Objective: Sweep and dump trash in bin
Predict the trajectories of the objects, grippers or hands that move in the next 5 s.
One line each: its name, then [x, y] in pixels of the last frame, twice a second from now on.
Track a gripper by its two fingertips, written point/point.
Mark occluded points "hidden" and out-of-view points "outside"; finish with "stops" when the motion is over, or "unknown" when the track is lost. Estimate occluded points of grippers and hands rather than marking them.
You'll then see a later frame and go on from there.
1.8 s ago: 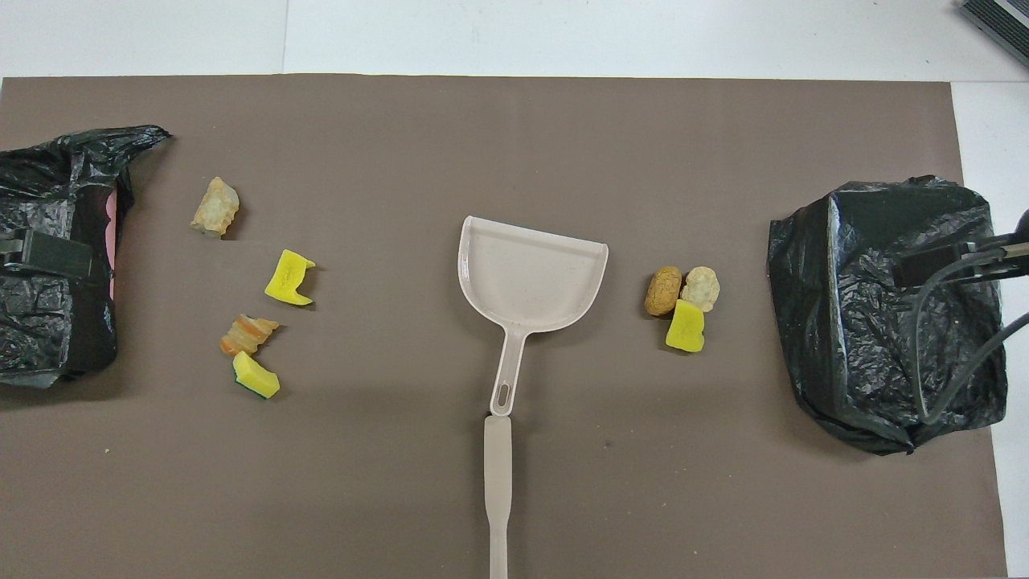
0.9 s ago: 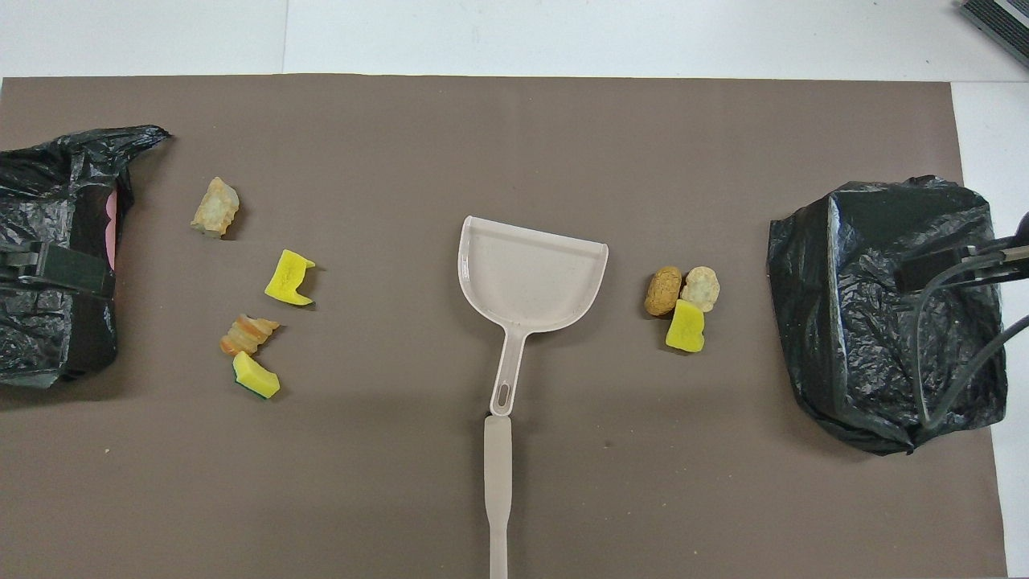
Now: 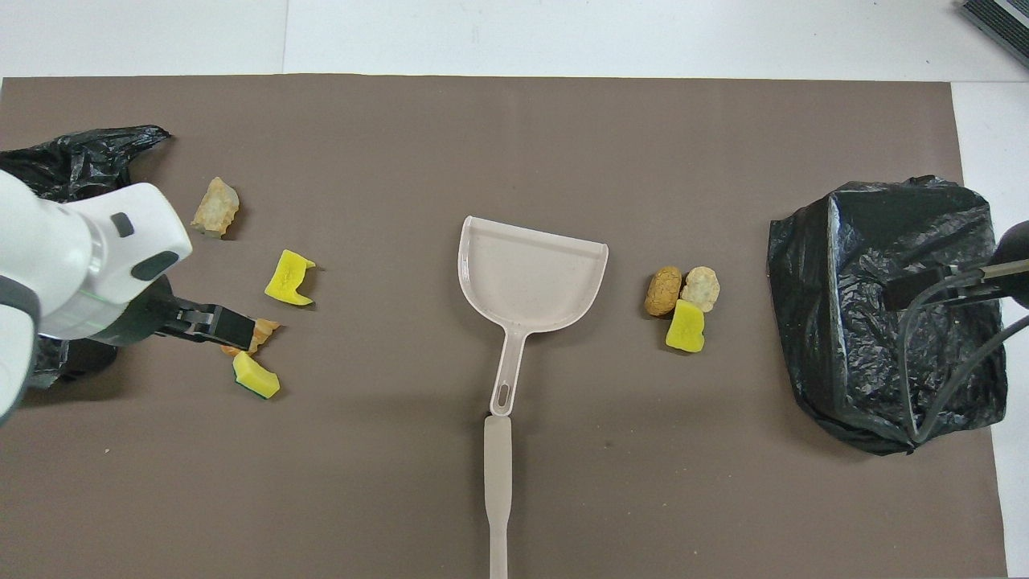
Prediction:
beige hand brush: [498, 502] [498, 502] [498, 502] [498, 502] [497, 502] [489, 501] [466, 493] [423, 459] [368, 378] [295, 290] [215, 241]
robot's left gripper: [251, 340]/[175, 327] [386, 394]/[316, 383] [487, 487]/[422, 477] [524, 555]/[462, 545] [513, 554]/[475, 549] [500, 551]/[483, 549] [474, 543]/[457, 542] [430, 493]/[413, 493] [372, 423]/[355, 423] [316, 310]/[298, 311] [218, 281]/[201, 280]
robot's right gripper: [975, 287]/[889, 299] [921, 283]/[842, 298] [836, 275]/[764, 285] [730, 287]/[662, 281] [612, 314]/[549, 301] [539, 337]/[479, 324] [546, 360]/[488, 346] [527, 361]/[503, 355] [528, 362]/[509, 360] [578, 341]/[560, 347] [622, 337]/[611, 355]

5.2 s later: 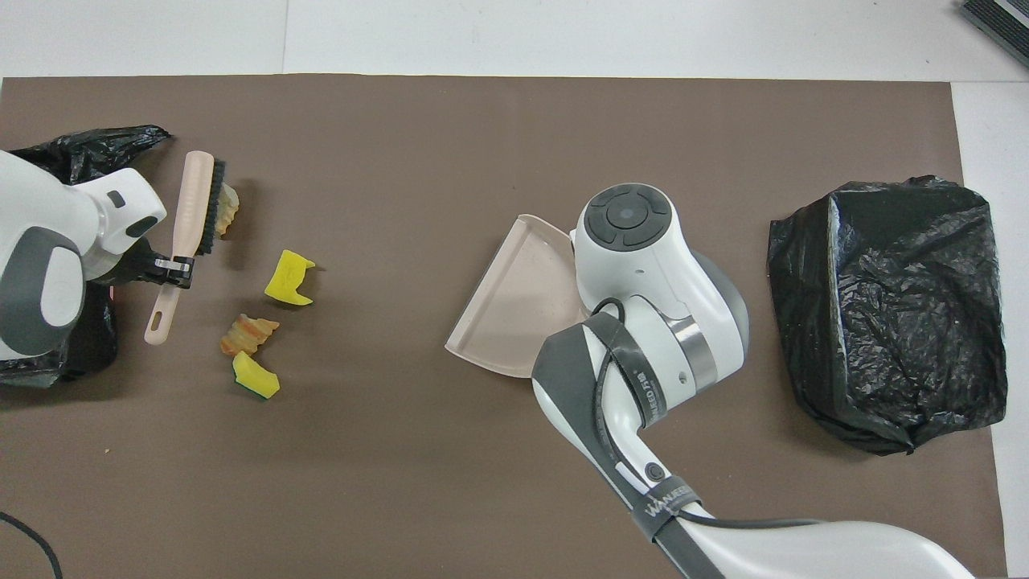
beige dustpan: [531, 307] [507, 335] [500, 339] [502, 339] [506, 339] [506, 339] [504, 344] [500, 359] stops
beige hand brush: [185, 238] [187, 251] [266, 281] [379, 337] [435, 369] [371, 367] [271, 376] [243, 404] [270, 387] [338, 373] [363, 356]
pale pastry piece: [215, 207] [225, 207] [305, 235] [405, 283] hidden hidden hidden [489, 349] hidden hidden hidden
curved yellow sponge scrap: [289, 278] [290, 278] [305, 287] [415, 339] [472, 376] [483, 384] [484, 384] [486, 391] stops
orange striped pastry piece: [248, 335] [248, 335] [248, 335] hidden [248, 335] hidden [248, 335] [250, 333] [295, 312] [384, 298] [424, 298]
yellow-green sponge wedge: [256, 375] [256, 375] [256, 375] hidden hidden [256, 375] hidden [262, 373] [298, 357] [372, 351] [399, 359]
robot's left gripper: [182, 279]/[165, 277] [183, 287]/[167, 284] [266, 318]/[251, 314] [383, 377]/[368, 374] [454, 415]/[438, 413] [385, 393]/[367, 397] [303, 386]/[287, 399] [251, 440]/[233, 450] [285, 416]/[268, 420] [361, 410]/[346, 411] [343, 380]/[327, 380]
robot's right gripper: [619, 338]/[609, 355] [588, 358]/[580, 376] [583, 360]/[576, 378] [579, 367]/[570, 386] [584, 368]/[575, 387] [585, 367]/[576, 386] [584, 369]/[576, 387] [581, 381]/[574, 400] stops

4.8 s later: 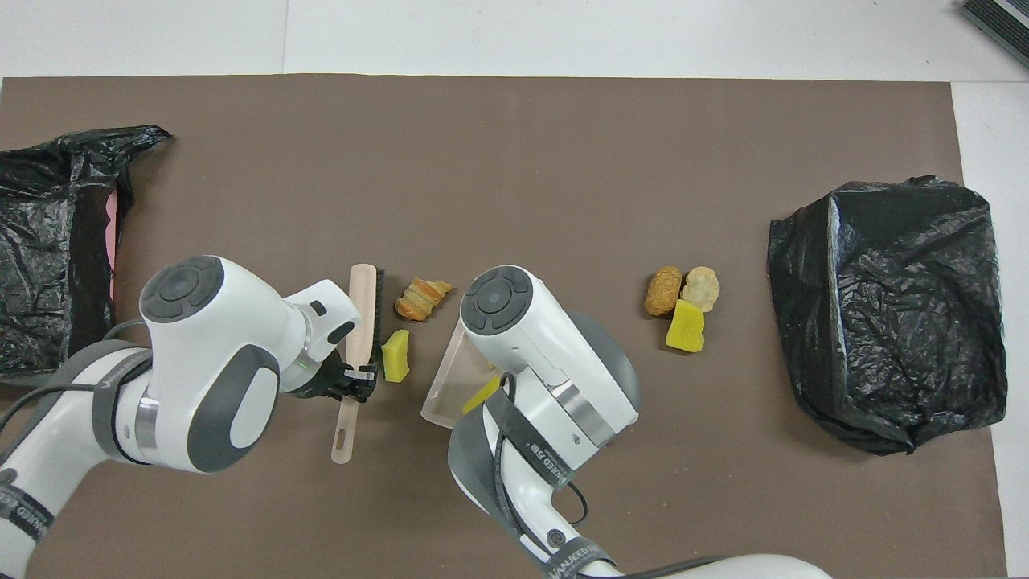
beige dustpan: [498, 365] [498, 365] [498, 365] [498, 365] [498, 365] [498, 365] [498, 365] [506, 351] [599, 276] [769, 241] [934, 269]
beige hand brush: [357, 357] [375, 355] [408, 382] [404, 387] [356, 401] [413, 444] [400, 427] [373, 406] [400, 424] [438, 462] [450, 476]
pale pastry piece: hidden hidden hidden hidden hidden hidden hidden [532, 339] [623, 281] [792, 248] [958, 269]
curved yellow sponge scrap: [484, 394] [484, 394] [484, 394] [484, 394] [486, 395] [501, 388] [504, 387] [509, 376] [597, 313] [763, 284] [939, 311]
orange striped pastry piece: [423, 298] [426, 298] [453, 321] [478, 342] [481, 344] [479, 344] [480, 342] [490, 323] [585, 242] [751, 205] [916, 236]
yellow-green sponge wedge: [396, 355] [406, 367] hidden [415, 396] [411, 398] [459, 404] [473, 403] [480, 389] [562, 320] [722, 288] [901, 319]
robot's left gripper: [362, 393]/[346, 393] [355, 375]/[340, 375] [421, 427]/[406, 423] [415, 425]/[398, 423] [363, 436]/[347, 439] [413, 478]/[397, 478] [435, 477]/[419, 476] [383, 440]/[367, 442] [405, 450]/[388, 454] [465, 515]/[448, 518] [459, 483]/[415, 494]
robot's right gripper: [580, 384]/[572, 402] [580, 384]/[572, 402] [580, 384]/[572, 403] [580, 384]/[572, 403] [580, 383]/[573, 402] [580, 378]/[575, 397] [580, 377]/[574, 396] [582, 374]/[575, 393] [680, 310]/[668, 328] [861, 290]/[849, 309] outside

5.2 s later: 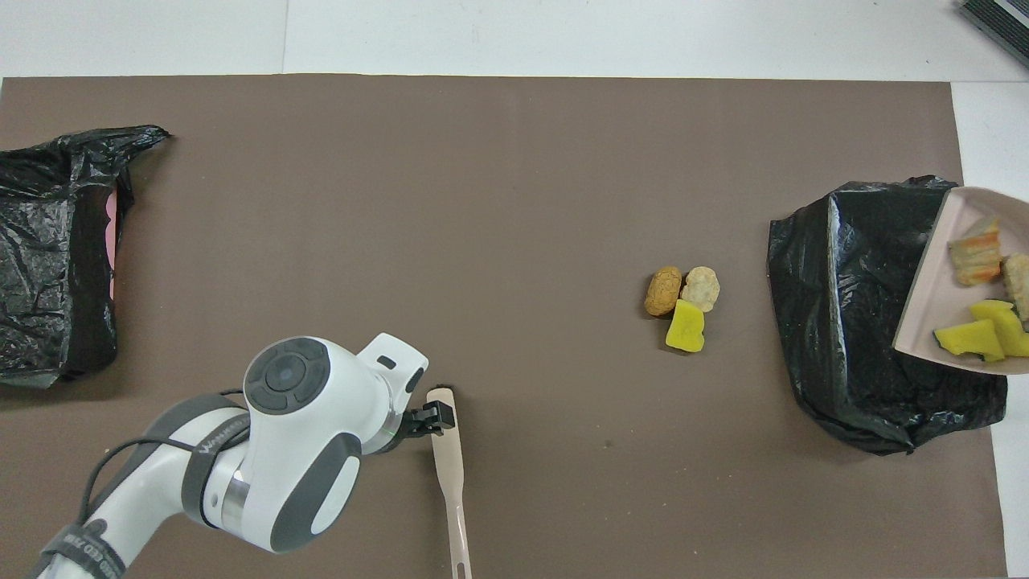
beige dustpan: [992, 286] [989, 302] [968, 313] [964, 296] [965, 299] [992, 311] [1007, 317] [947, 287] [775, 231] [604, 207] [511, 191]
pale pastry piece: [1019, 283] [1008, 280] [983, 283] [912, 288] [888, 289] [902, 293] [900, 297] [899, 298] hidden [899, 298] [899, 298]
curved yellow sponge scrap: [1005, 328] [1003, 327] hidden [935, 331] [922, 320] [917, 332] stops
orange striped pastry piece: [976, 256] [955, 270] [924, 292] [868, 305] [867, 317] [867, 330] [868, 333] [868, 333] [868, 333] hidden [868, 333]
yellow-green sponge wedge: [970, 339] [982, 349] hidden [941, 372] [916, 365] [933, 358] [942, 363] hidden hidden [944, 365] [944, 365]
robot's left gripper: [441, 432]/[381, 448] [362, 317]/[302, 330] [209, 290]/[146, 295] [151, 273]/[75, 276] [99, 267]/[12, 265] stops
robot's right gripper: outside outside outside outside outside outside outside outside [853, 300]/[833, 318] [631, 293]/[608, 297] [513, 271]/[492, 271]

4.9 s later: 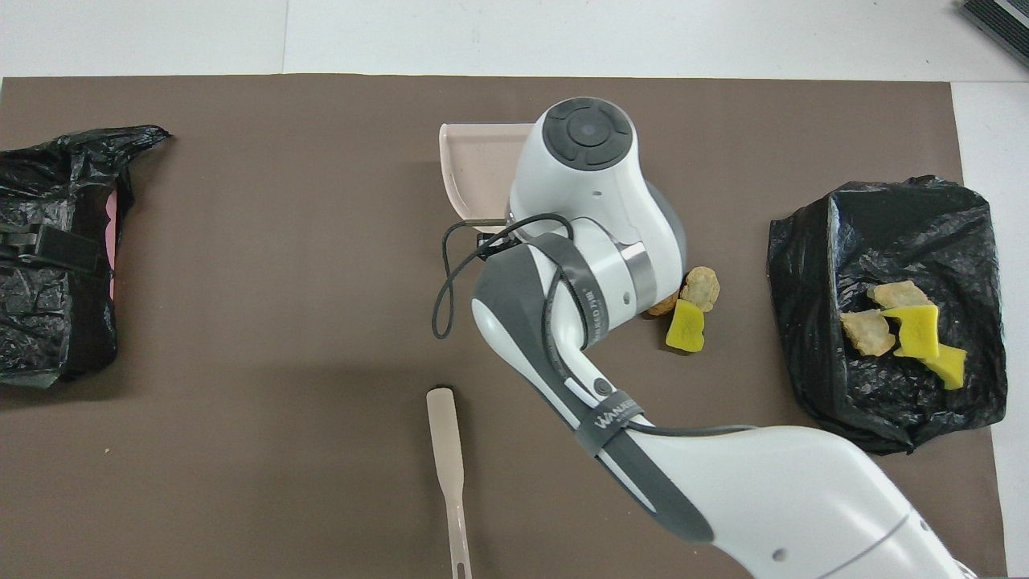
beige dustpan: [518, 187] [480, 209] [466, 216] stops
beige hand brush: [450, 474] [450, 474] [450, 474] [450, 474] [450, 474] [450, 474] [450, 474] [450, 474] [450, 474] [452, 474] [512, 454]
robot's left gripper: [96, 267]/[9, 265] [96, 267]/[9, 265] [96, 267]/[9, 265] [96, 267]/[9, 265] [96, 267]/[9, 265] [96, 267]/[9, 265] [96, 267]/[9, 265] [96, 267]/[9, 265] [135, 256]/[50, 250] [234, 252]/[161, 241] [366, 244]/[303, 234]
robot's right gripper: [531, 269]/[510, 268] [476, 292]/[456, 292] [480, 286]/[456, 286] [494, 283]/[437, 284] [521, 312]/[454, 317] [505, 448]/[433, 463] [498, 536]/[433, 552] [495, 526]/[433, 539] [479, 523]/[441, 531] [468, 523]/[451, 527] [517, 508]/[498, 509]

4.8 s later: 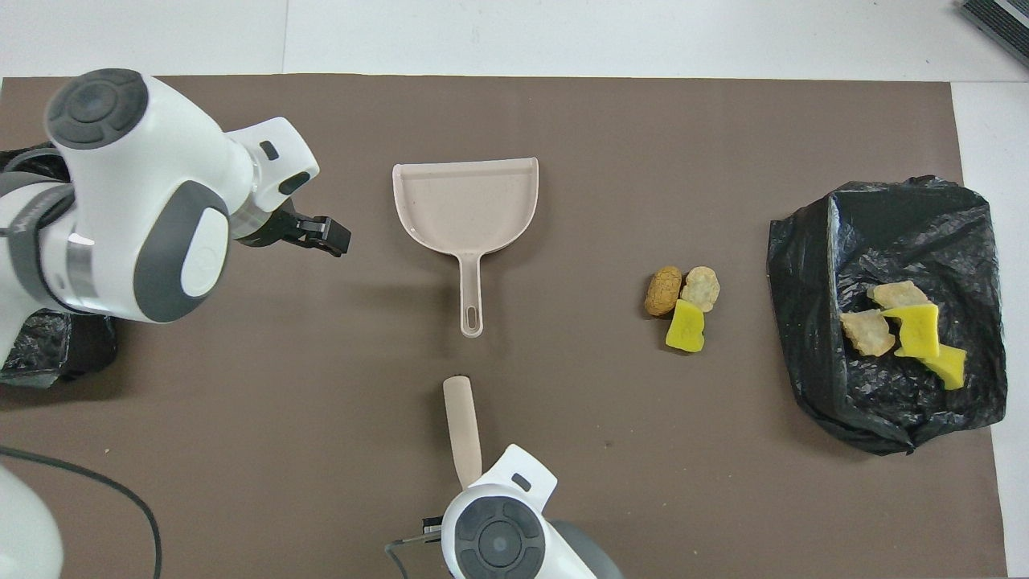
beige dustpan: [466, 219] [466, 219] [466, 219] [466, 219] [452, 207] [426, 190] [391, 212] [382, 215] [373, 217] [364, 219] [375, 253]
beige hand brush: [469, 468] [598, 426] [726, 376] [772, 344] [728, 345] [671, 356] [674, 350] [674, 359] [675, 369] [675, 379] [675, 380]
brown nugget: [662, 291] [662, 291] [662, 291] [662, 291] [640, 294] [601, 299] stops
pale nugget: [701, 289] [701, 289] [701, 289] [701, 289] [675, 294] [632, 302] stops
yellow sponge chunk: [687, 326] [687, 326] [687, 326] [687, 326] [666, 334] [630, 346] stops
robot's left gripper: [341, 247]/[277, 236] [386, 243]/[322, 235] [472, 269]/[409, 272] [511, 295]/[452, 298] [485, 289]/[466, 292] [437, 265]/[416, 266] [335, 282]/[317, 272] [318, 278]/[302, 267] [318, 278]/[302, 267] [292, 278]/[279, 264] [283, 294]/[275, 277]
robot's right gripper: [485, 517]/[468, 519] [601, 484]/[582, 483] [738, 419]/[718, 419] [799, 382]/[780, 384] [759, 382]/[741, 383] [684, 395]/[667, 396] [686, 392]/[668, 391] [703, 424]/[685, 420] [683, 424]/[666, 420] stops

